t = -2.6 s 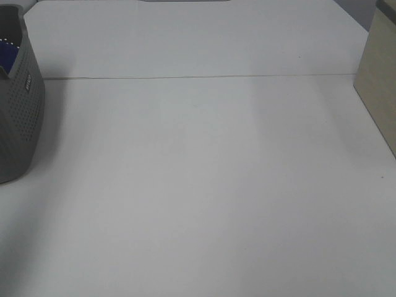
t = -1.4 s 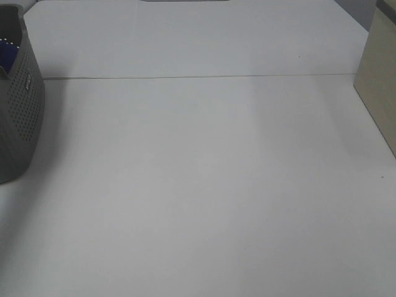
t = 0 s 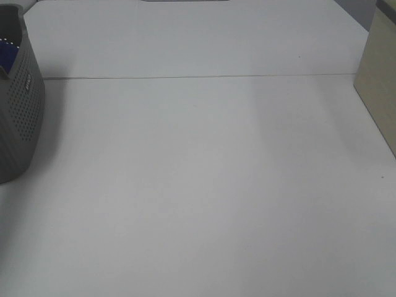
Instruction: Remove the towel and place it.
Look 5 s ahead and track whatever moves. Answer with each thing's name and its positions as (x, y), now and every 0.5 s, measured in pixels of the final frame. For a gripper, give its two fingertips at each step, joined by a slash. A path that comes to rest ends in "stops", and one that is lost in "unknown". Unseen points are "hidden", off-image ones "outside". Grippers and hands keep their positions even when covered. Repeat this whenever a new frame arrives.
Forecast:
blue towel: (7, 56) (7, 56) (7, 48) (8, 38) (14, 30) (63, 30) (117, 37) (131, 42) (136, 43) (143, 42) (173, 40)
right gripper: outside outside outside outside (340, 104)/(387, 73) (291, 61)/(322, 34) (237, 16)/(252, 1) (214, 25)/(227, 16) (208, 43)/(216, 37) (213, 45)/(215, 42) outside

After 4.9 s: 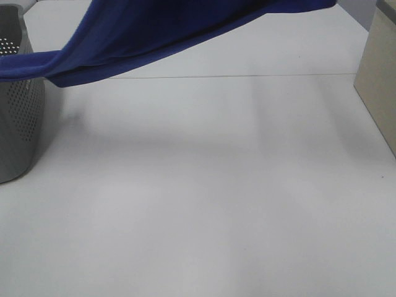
blue towel: (145, 33) (250, 59) (249, 59) (231, 51) (205, 40) (200, 39) (208, 44) (216, 48) (216, 47) (197, 49) (190, 75)

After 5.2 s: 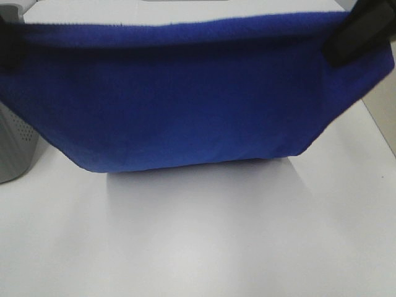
blue towel: (192, 90) (198, 179) (212, 208) (213, 213) stops
left gripper: (14, 67)/(20, 62) (29, 228)/(37, 223) outside outside outside outside outside (64, 122)/(115, 127) (92, 87)/(138, 85) (102, 106)/(141, 100) (101, 116)/(137, 108)
right gripper: (325, 54)/(332, 63) (346, 211)/(355, 220) outside outside outside outside (330, 246)/(381, 255) (303, 103)/(350, 119) (286, 31)/(322, 54) (273, 59)/(304, 79) (268, 85)/(297, 100)

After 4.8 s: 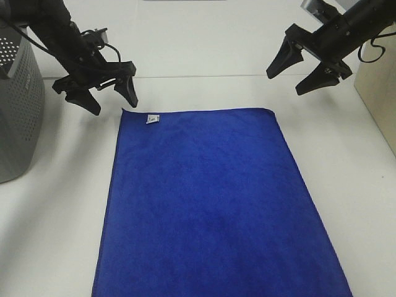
blue towel: (211, 213) (211, 213) (211, 213) (211, 213) (211, 213) (211, 213) (212, 214) (212, 214) (214, 207) (217, 192) (217, 186)
left gripper: (98, 114)/(135, 106) (105, 119)/(140, 110) (110, 121)/(144, 113) (110, 121)/(144, 113) (110, 121)/(143, 114) (119, 121)/(152, 115) (133, 120)/(161, 118) (144, 118)/(156, 117) (152, 100)/(155, 99) (152, 66)/(155, 64) (165, 52)/(168, 48)
right gripper: (269, 77)/(299, 93) (266, 97)/(294, 109) (266, 110)/(292, 118) (268, 110)/(293, 118) (264, 109)/(289, 117) (246, 107)/(272, 115) (241, 112)/(264, 114) (246, 115)/(256, 116) (252, 99)/(255, 101) (252, 61)/(257, 64) (247, 48)/(250, 51)

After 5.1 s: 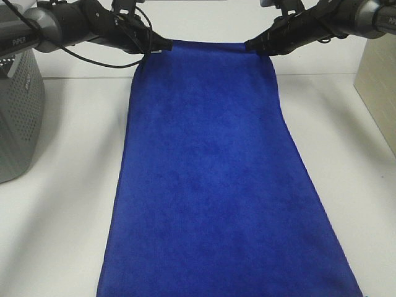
blue towel: (217, 185) (217, 188) (217, 191) (217, 196) stops
left gripper: (168, 48)/(172, 45) (170, 55)/(174, 51) (173, 66)/(176, 62) (169, 71)/(173, 67) (163, 76)/(171, 68) (153, 45)/(163, 46) outside outside outside outside outside
right gripper: (245, 45)/(248, 48) (244, 51)/(247, 55) (243, 56)/(246, 60) (245, 63)/(249, 66) (247, 74)/(261, 80) (254, 59)/(281, 57) outside outside outside outside outside

